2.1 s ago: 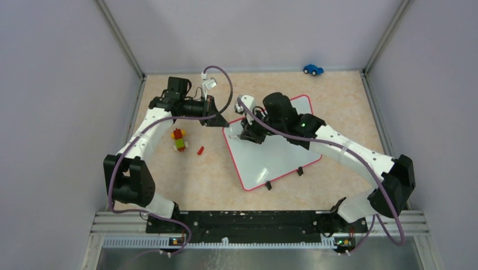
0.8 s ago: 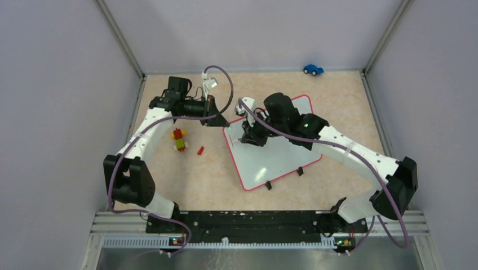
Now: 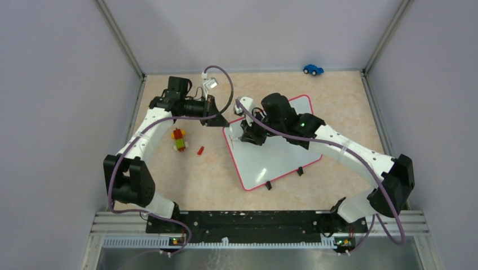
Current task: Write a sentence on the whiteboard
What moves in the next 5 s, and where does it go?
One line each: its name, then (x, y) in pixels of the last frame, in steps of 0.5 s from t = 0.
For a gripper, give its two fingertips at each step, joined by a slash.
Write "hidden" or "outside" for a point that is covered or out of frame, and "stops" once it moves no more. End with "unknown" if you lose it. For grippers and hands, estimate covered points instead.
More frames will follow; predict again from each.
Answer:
white marker with red tip: (242, 139) (247, 135) (246, 132) (246, 132) (249, 138) (252, 141) (252, 134) stops
robot's right gripper: (242, 138)/(242, 137) (248, 134)/(248, 133) (246, 132)/(247, 131) (246, 129)/(246, 129) (250, 137)/(250, 136) (252, 143)/(252, 142) (252, 133)/(252, 133) stops

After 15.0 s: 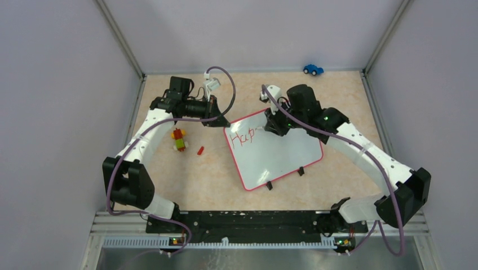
white marker with red tip: (266, 128) (266, 125) (267, 131) (265, 137) (267, 130) (267, 128) (269, 127) (270, 128) (269, 132) stops
robot's right gripper: (266, 127)/(267, 126) (266, 122)/(266, 122) (268, 131)/(268, 130) (263, 139)/(263, 139) (267, 128)/(267, 127) (267, 126)/(268, 126) (269, 125)/(269, 124) (271, 128)/(271, 127) (268, 132)/(269, 131) (271, 131)/(271, 131) (272, 130)/(273, 130)

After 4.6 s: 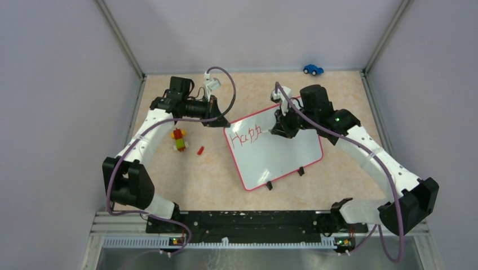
white marker with red tip: (272, 131) (272, 131) (272, 128) (274, 126) (276, 125) (276, 128) (277, 130) (275, 124) stops
robot's right gripper: (272, 130)/(273, 130) (272, 130)/(273, 130) (273, 127)/(273, 127) (274, 125)/(274, 125) (276, 124)/(277, 124) (276, 130)/(276, 129) (278, 129)/(278, 129) (275, 120)/(276, 119) (274, 121)/(274, 120) (275, 123)/(275, 123) (278, 121)/(278, 120)

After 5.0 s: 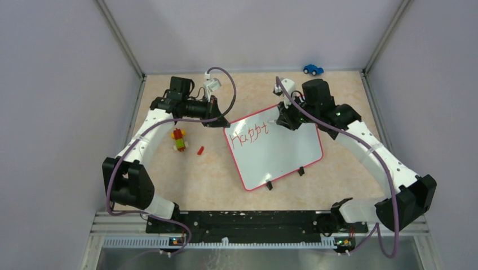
white marker with red tip: (278, 122) (279, 130) (279, 125) (280, 122) (282, 125) (283, 129) (285, 124) (288, 122) (287, 118) (284, 121) (285, 127)
robot's right gripper: (278, 121)/(278, 120) (280, 129)/(280, 128) (279, 124)/(279, 124) (281, 120)/(281, 120) (282, 125)/(283, 124) (283, 128)/(284, 127) (284, 124)/(285, 123) (289, 121)/(289, 120) (288, 116)/(288, 116) (284, 121)/(284, 120) (286, 126)/(286, 126)

